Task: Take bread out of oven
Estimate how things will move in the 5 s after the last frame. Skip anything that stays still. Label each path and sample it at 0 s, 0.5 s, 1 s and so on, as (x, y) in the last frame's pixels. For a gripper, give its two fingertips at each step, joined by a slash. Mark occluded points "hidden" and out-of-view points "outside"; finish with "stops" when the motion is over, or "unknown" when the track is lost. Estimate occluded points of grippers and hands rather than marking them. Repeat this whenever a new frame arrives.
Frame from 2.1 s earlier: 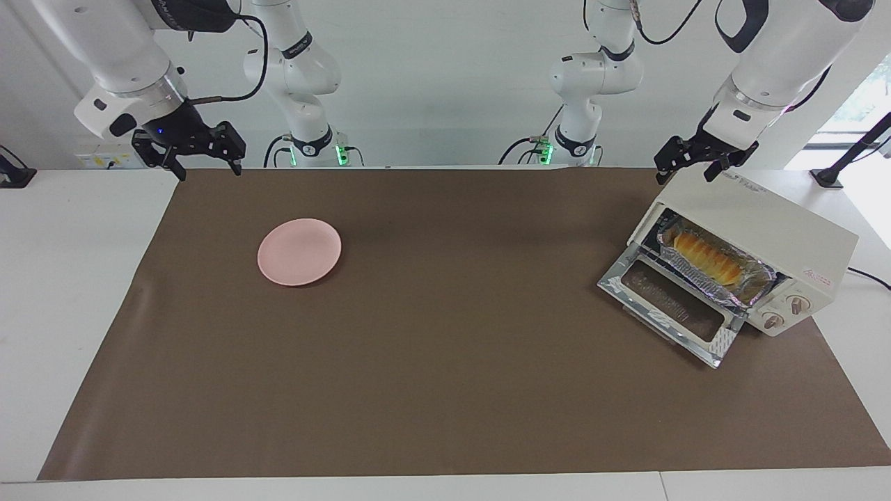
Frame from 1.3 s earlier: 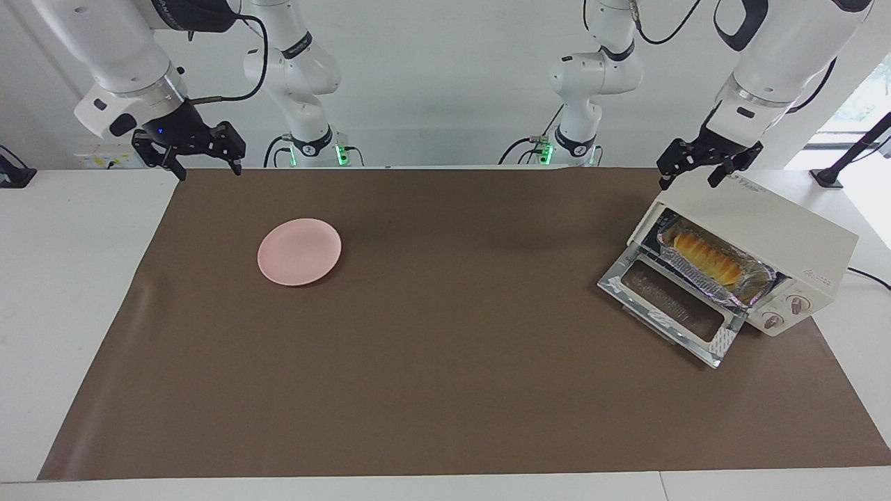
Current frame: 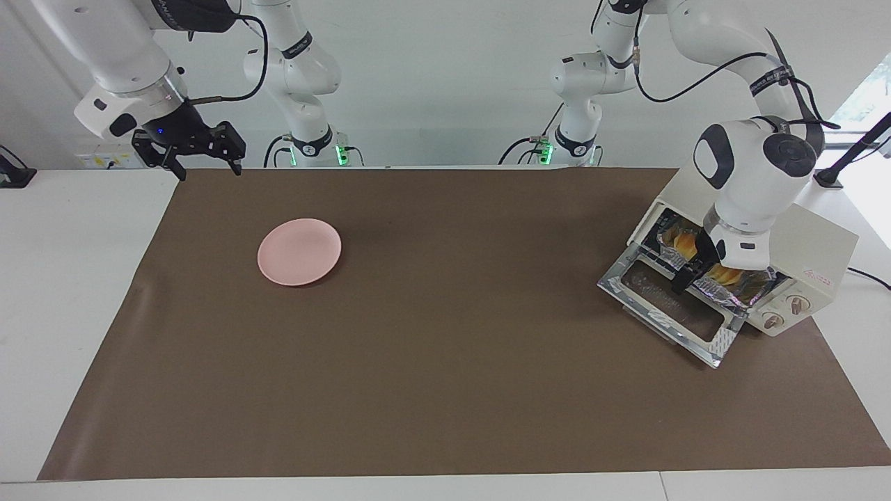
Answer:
golden ridged bread loaf: (706, 257) (706, 257) (703, 261) (685, 269) (601, 286) (508, 274) (482, 276) stops
aluminium foil tray: (709, 263) (709, 263) (706, 265) (688, 273) (605, 289) (508, 277) (481, 277) stops
robot's left gripper: (680, 292)/(706, 269) (679, 297)/(703, 274) (680, 295)/(693, 282) (676, 289)/(676, 289) (561, 292)/(562, 292) (470, 274)/(471, 274) (454, 282)/(454, 282) (446, 284)/(464, 283) (530, 288)/(569, 276) (660, 229)/(699, 217) (666, 167)/(707, 160)
robot's right gripper: (185, 176)/(237, 171) (185, 176)/(237, 171) (185, 176)/(237, 172) (185, 176)/(237, 171) (186, 176)/(237, 171) (185, 176)/(237, 171) (186, 176)/(238, 171) (195, 176)/(247, 170) (284, 195)/(333, 194) (418, 251)/(458, 255) (430, 287)/(467, 293)

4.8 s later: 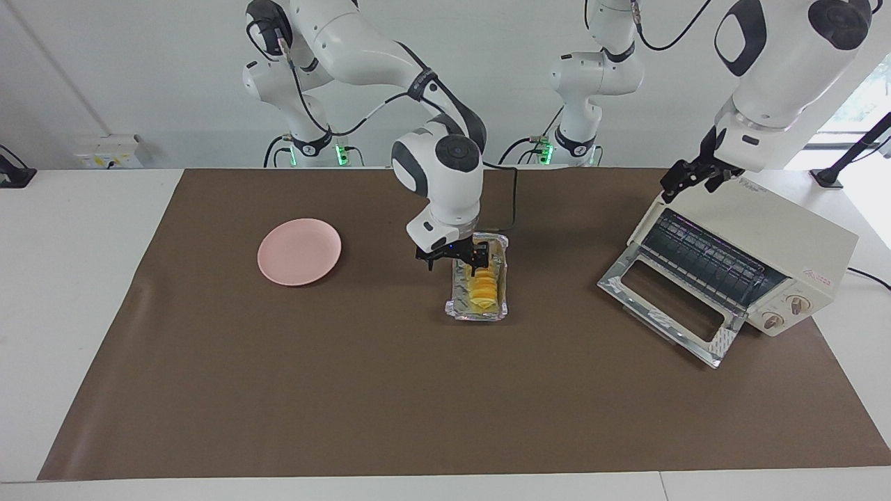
golden ridged bread loaf: (480, 277) (480, 277) (468, 277) (396, 305) (316, 341) (310, 349) (310, 349) (309, 349) (293, 310) (297, 236) (308, 231)
aluminium foil tray: (477, 277) (477, 277) (465, 277) (391, 307) (307, 344) (299, 352) stops
robot's left gripper: (667, 177)/(708, 168) (658, 178)/(700, 173) (656, 188)/(698, 183) (653, 182)/(696, 178) (654, 183)/(697, 179) (653, 190)/(696, 186) (657, 186)/(700, 182) stops
robot's right gripper: (431, 281)/(470, 287) (440, 294)/(459, 297) (432, 295)/(433, 295) (300, 351)/(301, 351) (271, 381)/(272, 380) (261, 363)/(288, 360) (287, 361)/(313, 360) (296, 363)/(309, 363) (285, 325)/(288, 325) (291, 243)/(294, 243) (305, 241)/(308, 241)

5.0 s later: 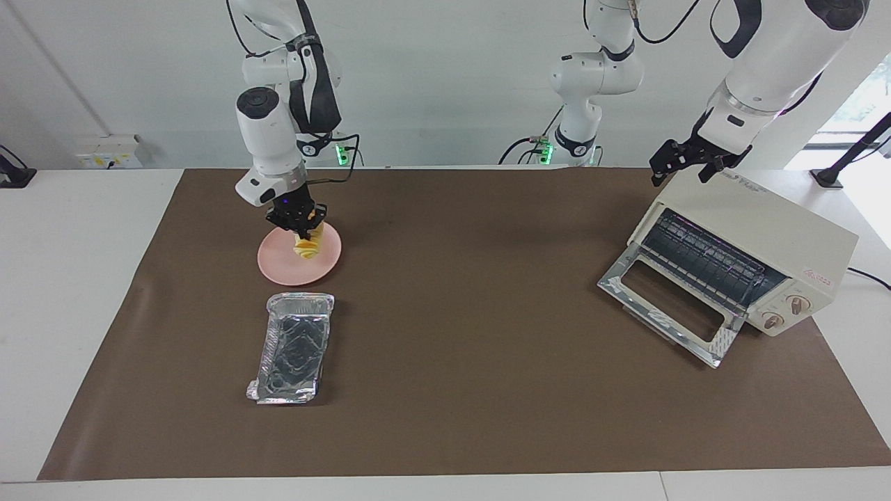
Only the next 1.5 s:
robot's right gripper: (305, 240)/(307, 240) (305, 249)/(313, 249) (252, 224)/(296, 219) (211, 187)/(260, 179)

